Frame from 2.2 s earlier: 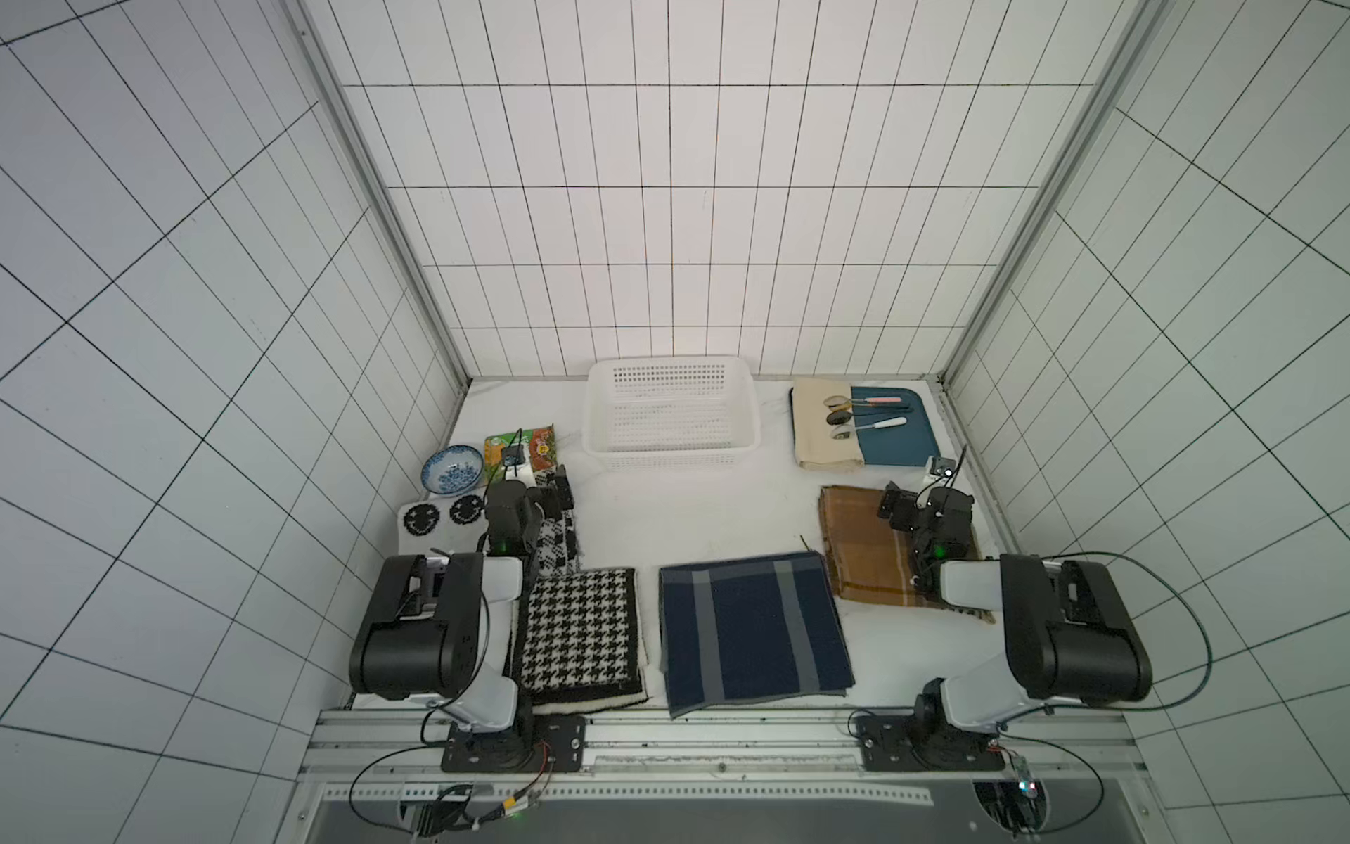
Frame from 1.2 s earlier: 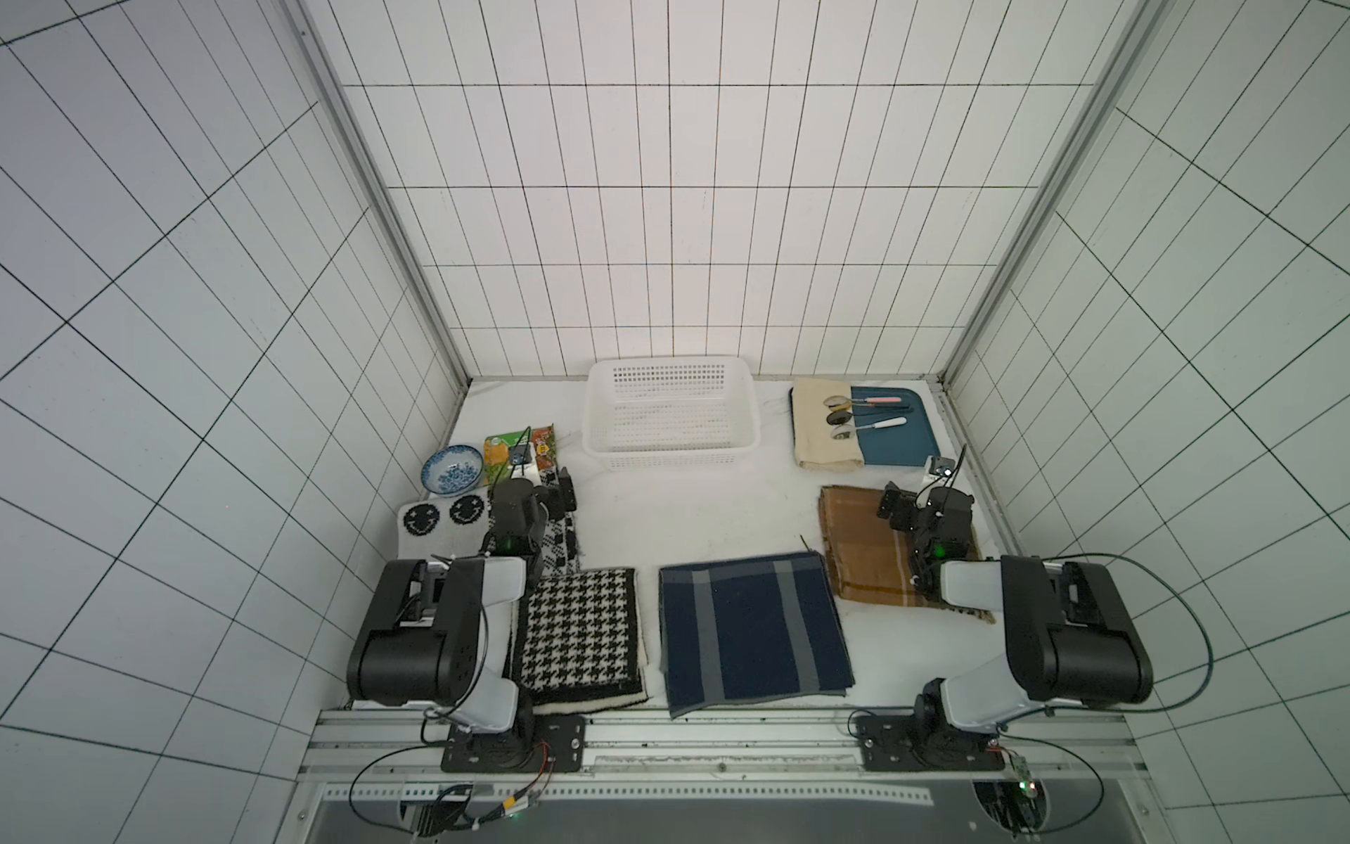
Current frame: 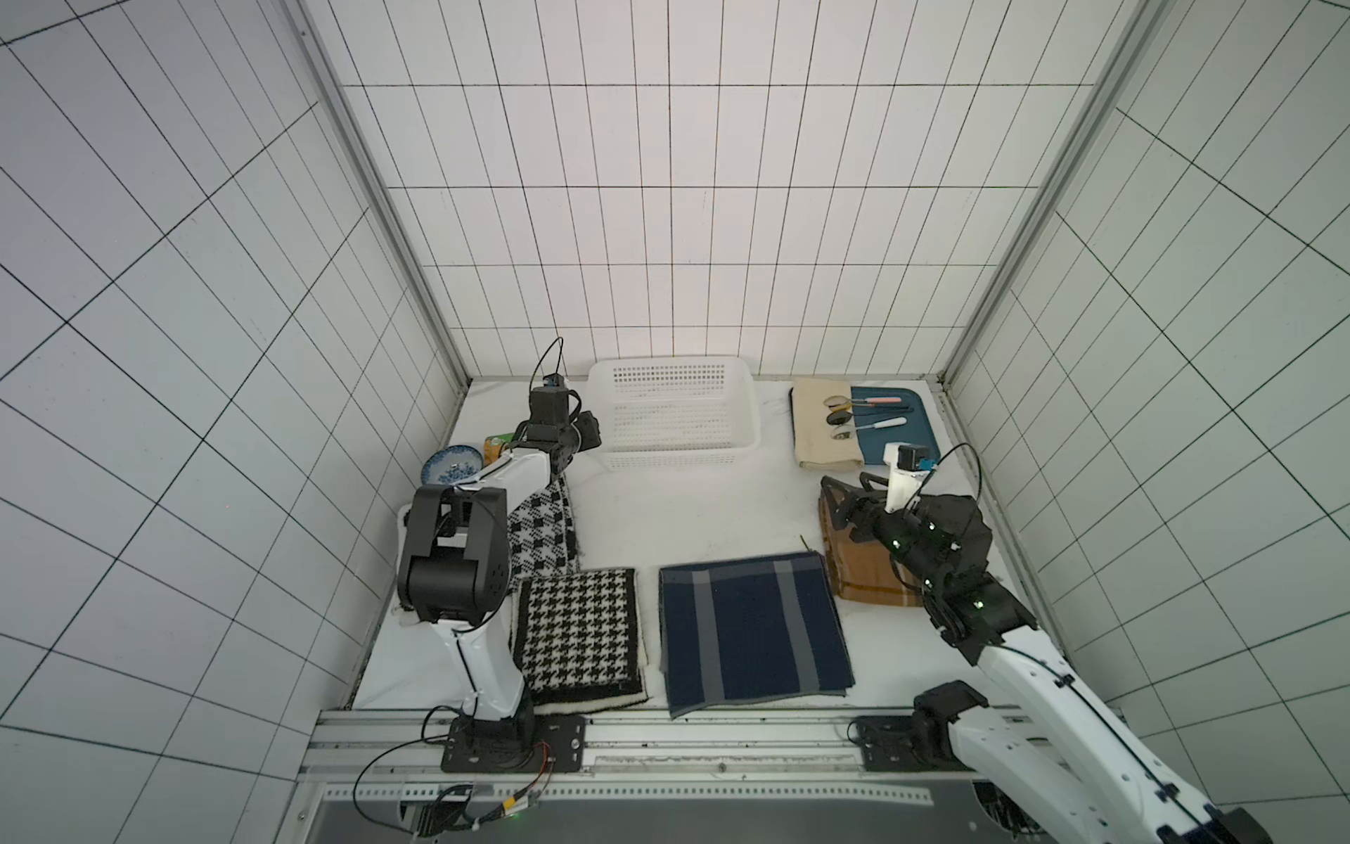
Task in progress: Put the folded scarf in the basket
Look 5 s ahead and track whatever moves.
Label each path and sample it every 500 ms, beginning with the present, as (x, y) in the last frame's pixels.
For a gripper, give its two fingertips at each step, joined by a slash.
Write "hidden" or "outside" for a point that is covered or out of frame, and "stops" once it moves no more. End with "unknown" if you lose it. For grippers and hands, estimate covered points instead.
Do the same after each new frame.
white plastic basket: (671, 407) (681, 414) (715, 445) stops
navy scarf with grey stripes: (753, 631) (753, 631) (753, 631) (753, 631) (753, 631) (753, 631) (753, 631) (753, 631) (749, 630) (736, 623) (730, 617)
robot's left gripper: (581, 428)/(598, 423) (596, 440)/(602, 438) (623, 469)/(629, 468) (619, 488)/(636, 485) (612, 483)/(645, 480) (652, 560)/(696, 567) (657, 577)/(700, 583) (656, 580)/(694, 582) (667, 578)/(677, 578) (645, 572)/(668, 571) (650, 571)/(675, 571)
robot's right gripper: (822, 479)/(859, 476) (824, 484)/(860, 480) (821, 487)/(857, 484) (816, 490)/(852, 488) (815, 491)/(852, 489) (817, 493)/(854, 491) (818, 494)/(855, 491) (819, 493)/(856, 491) (814, 501)/(849, 498) (800, 577)/(831, 575) (784, 603)/(815, 602)

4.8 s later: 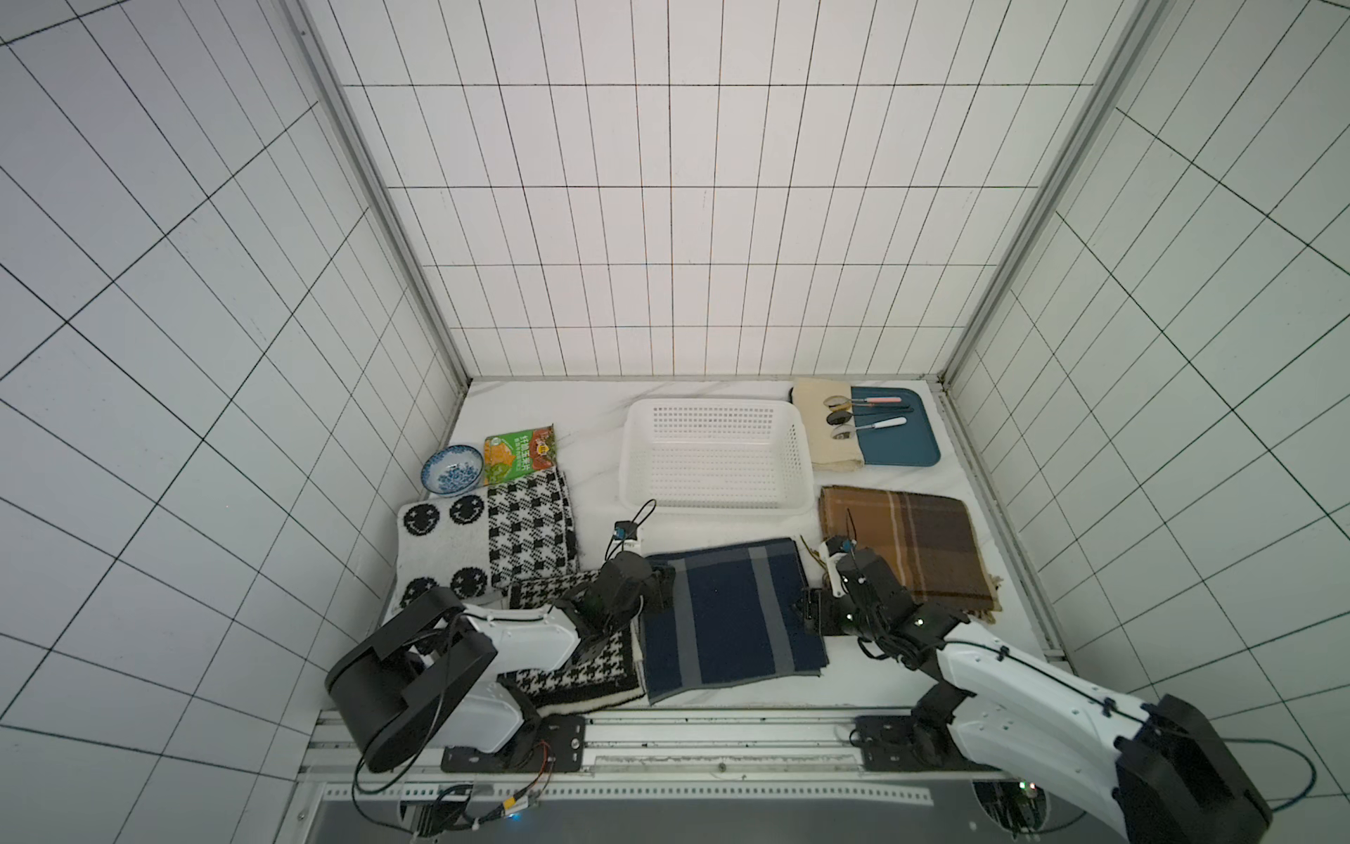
navy scarf with grey stripes: (728, 618) (732, 617) (736, 622) (731, 619) (731, 583) (728, 515) (721, 465) stops
robot's left gripper: (646, 573)/(672, 572) (666, 569)/(673, 569) (675, 576)/(678, 576) (681, 562)/(684, 563) (685, 534)/(688, 535) (671, 453)/(675, 453) (678, 422)/(681, 421) (669, 433)/(672, 432) (662, 432)/(679, 428) (665, 414)/(684, 411) (663, 430)/(682, 427)
robot's right gripper: (790, 605)/(822, 605) (790, 603)/(803, 603) (791, 600)/(794, 599) (788, 602)/(791, 601) (795, 579)/(798, 578) (791, 498)/(795, 497) (783, 460)/(787, 459) (774, 460)/(778, 460) (765, 462)/(785, 458) (768, 451)/(787, 447) (762, 452)/(777, 447)

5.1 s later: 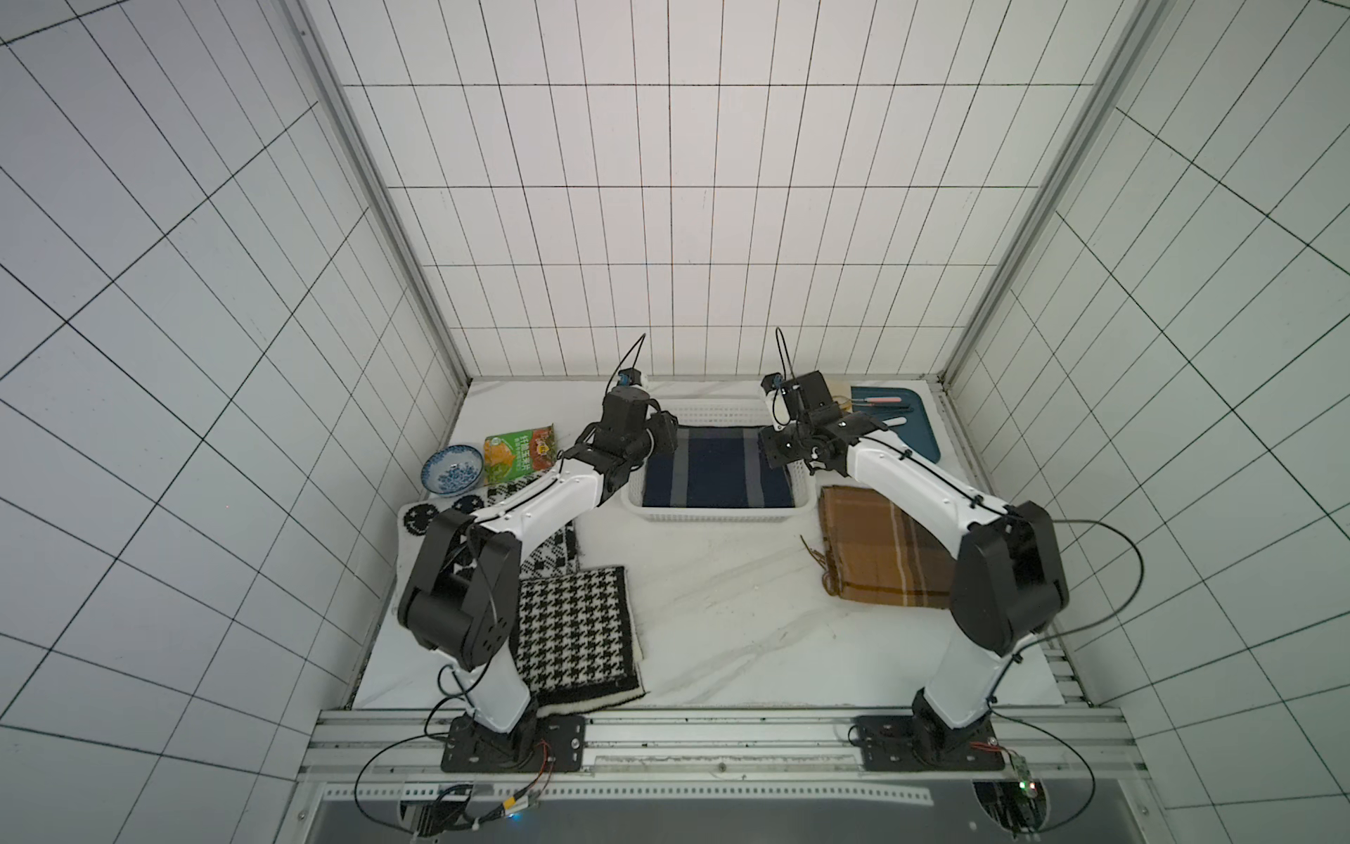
black-bordered houndstooth scarf: (572, 637) (572, 637) (572, 637) (571, 638) (591, 632) (682, 602) (695, 597) (698, 597) (708, 609) stops
robot's left gripper: (657, 424)/(677, 421) (619, 449)/(639, 444) (602, 514)/(623, 509) (599, 511)/(619, 505) (600, 512)/(620, 506) (621, 535)/(642, 529) (629, 561)/(656, 555) (638, 574)/(666, 569) (654, 602)/(677, 600) (662, 596)/(683, 595) (679, 603)/(682, 603)
robot's right gripper: (759, 445)/(776, 440) (709, 558)/(732, 541) (650, 623)/(674, 599) (618, 646)/(639, 620) (628, 638)/(632, 633) (732, 610)/(744, 605) (739, 598)/(764, 590) (733, 592)/(759, 588) (732, 592)/(755, 588) (732, 595)/(757, 590) (734, 597)/(738, 597)

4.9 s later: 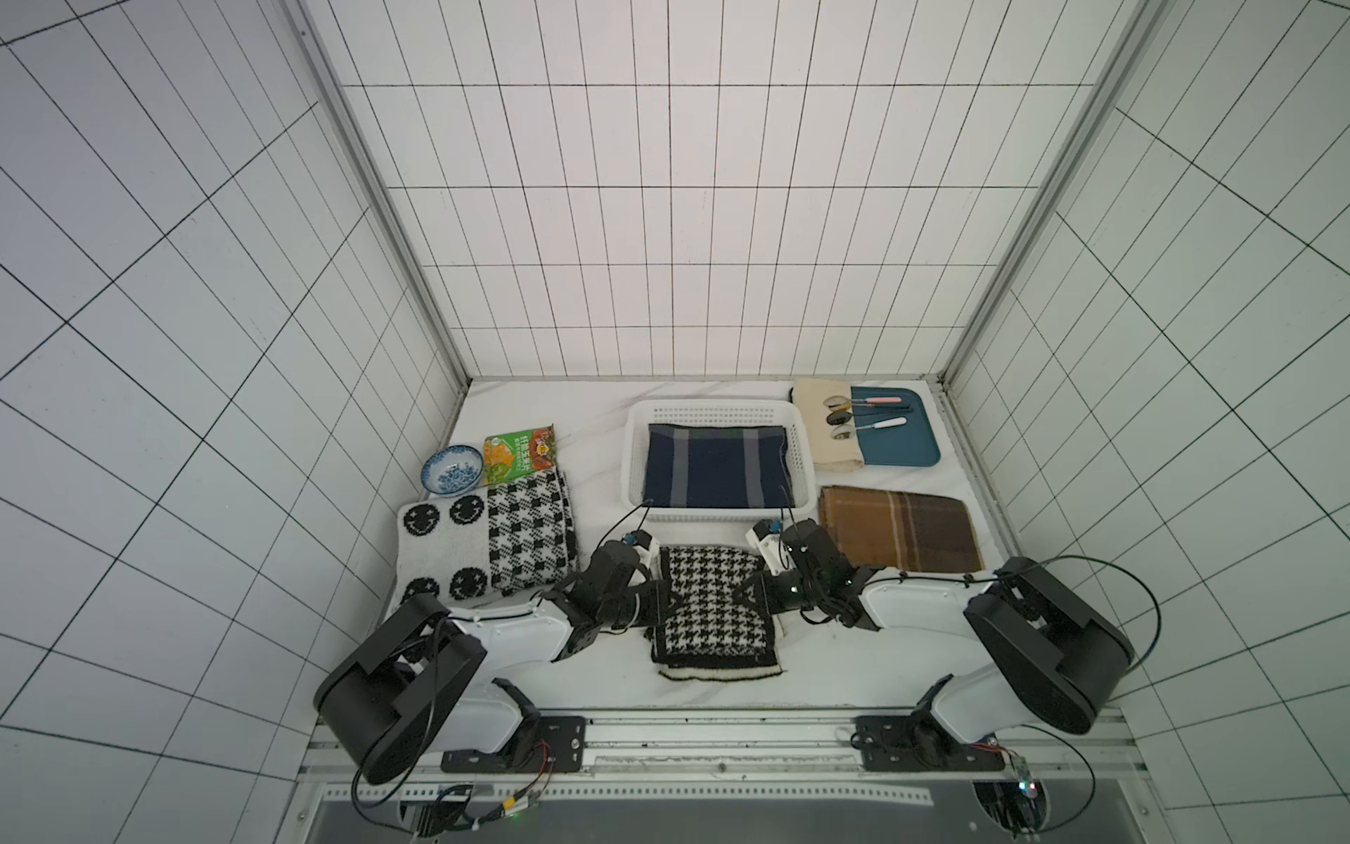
black-bordered houndstooth scarf: (715, 612) (731, 603) (733, 525) (730, 462) stops
brown plaid scarf: (903, 549) (903, 549) (903, 549) (903, 549) (903, 549) (903, 549) (903, 549) (903, 549) (903, 549) (895, 555) (873, 573)
robot's left gripper: (679, 603)/(681, 603) (697, 595)/(700, 595) (700, 487)/(703, 487) (697, 447)/(700, 446) (688, 459)/(693, 458) (669, 454)/(693, 445) (654, 451)/(680, 442) (637, 505)/(663, 501) (629, 527)/(656, 525) (633, 529)/(658, 528) (640, 538)/(663, 537)
robot's right gripper: (734, 597)/(738, 596) (748, 599)/(752, 597) (757, 493)/(761, 492) (754, 450)/(759, 450) (749, 460)/(758, 459) (750, 454)/(773, 451) (769, 473)/(796, 466) (806, 562)/(840, 555) (821, 567)/(854, 564) (831, 564)/(843, 563) (816, 600)/(826, 598)

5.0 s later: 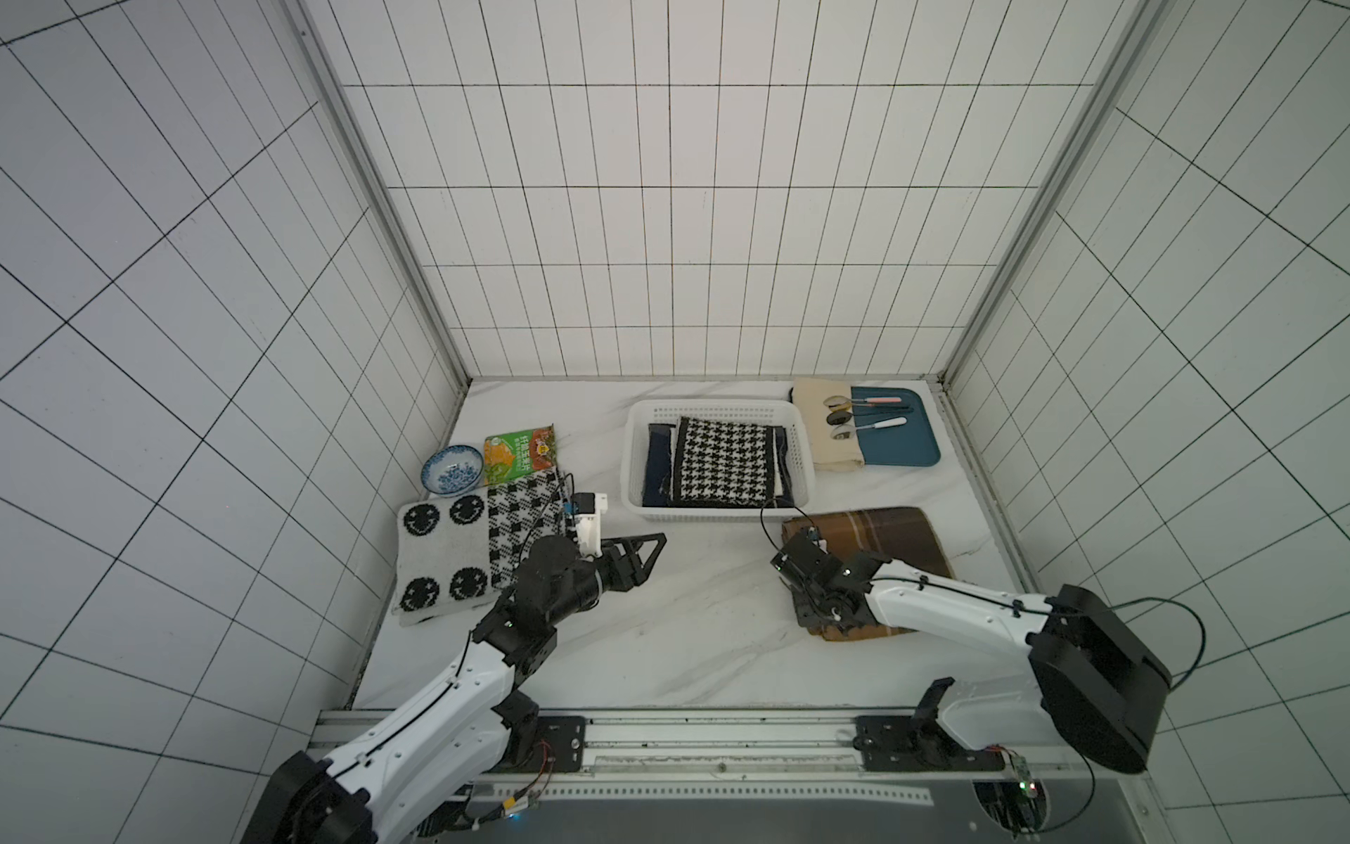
brown plaid scarf: (871, 574) (812, 597) (780, 597) (780, 597) (778, 597) (774, 597) (764, 600) (743, 606) stops
robot's left gripper: (641, 539)/(664, 538) (651, 569)/(676, 569) (655, 580)/(682, 578) (700, 588)/(729, 591) (683, 586)/(690, 586) (670, 580)/(692, 579) (714, 577)/(716, 577) (670, 590)/(673, 590) (658, 578)/(687, 577) (678, 567)/(696, 568) (692, 585)/(694, 585)
robot's right gripper: (814, 603)/(824, 601) (738, 624)/(753, 618) (692, 609)/(720, 596) (772, 592)/(802, 583) (786, 591)/(815, 583) (801, 576)/(834, 575) (799, 575)/(829, 574) (795, 578)/(827, 577) (789, 580)/(819, 583) (774, 580)/(793, 582) (775, 587)/(778, 588)

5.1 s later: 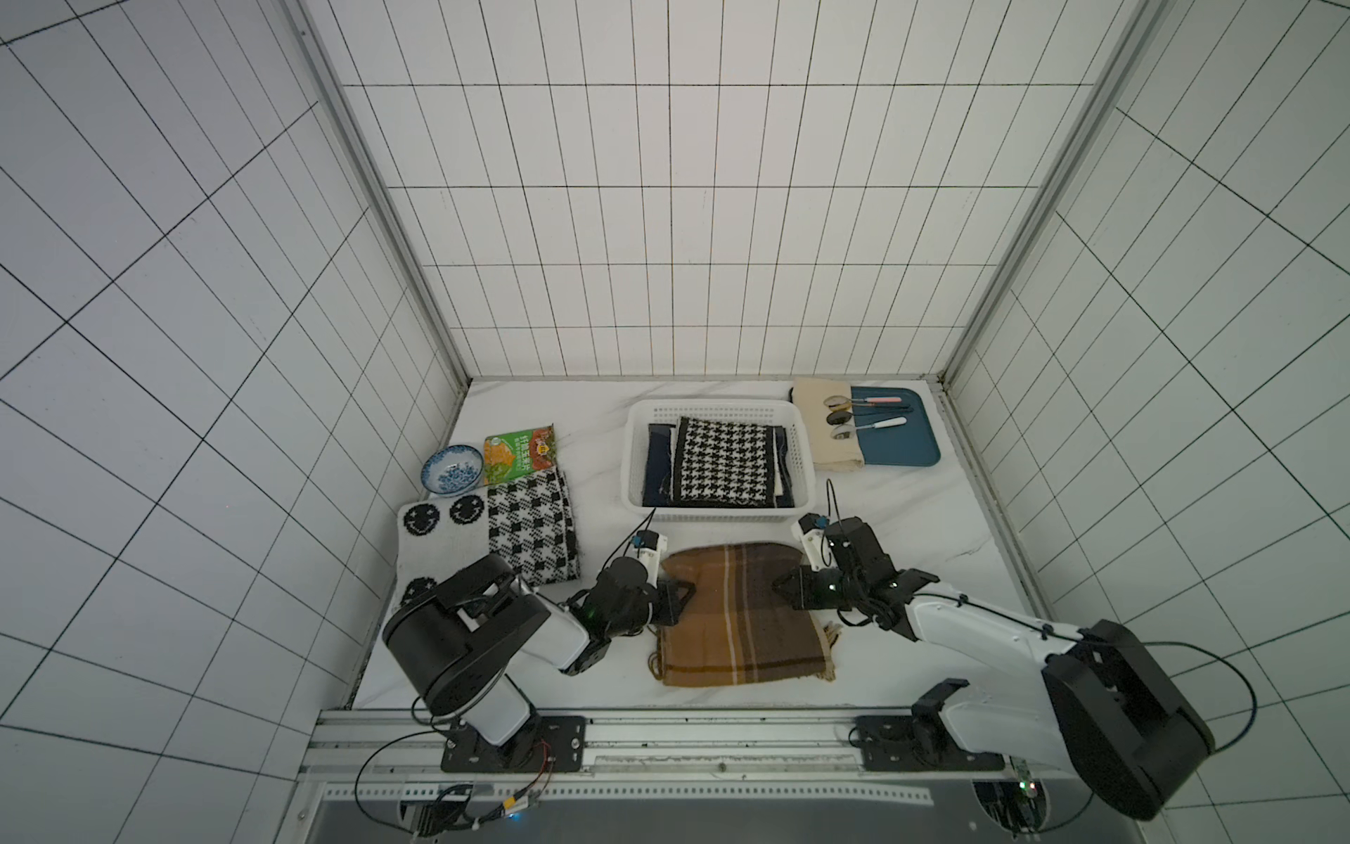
brown plaid scarf: (740, 614) (736, 608) (736, 509) (733, 423) (727, 426) (721, 451) stops
robot's left gripper: (691, 589)/(694, 589) (697, 566)/(700, 567) (688, 464)/(691, 464) (670, 369)/(673, 369) (679, 395)/(682, 395) (675, 434)/(678, 433) (675, 439)/(679, 438) (656, 439)/(673, 435) (616, 432)/(642, 426) (561, 504)/(589, 492) (554, 526)/(571, 518)
robot's right gripper: (773, 587)/(777, 587) (779, 583)/(783, 582) (779, 472)/(783, 471) (776, 372)/(780, 371) (769, 402)/(774, 401) (763, 433)/(767, 433) (763, 443)/(769, 442) (773, 447)/(792, 444) (793, 455)/(815, 452) (773, 513)/(796, 506) (761, 521)/(782, 514)

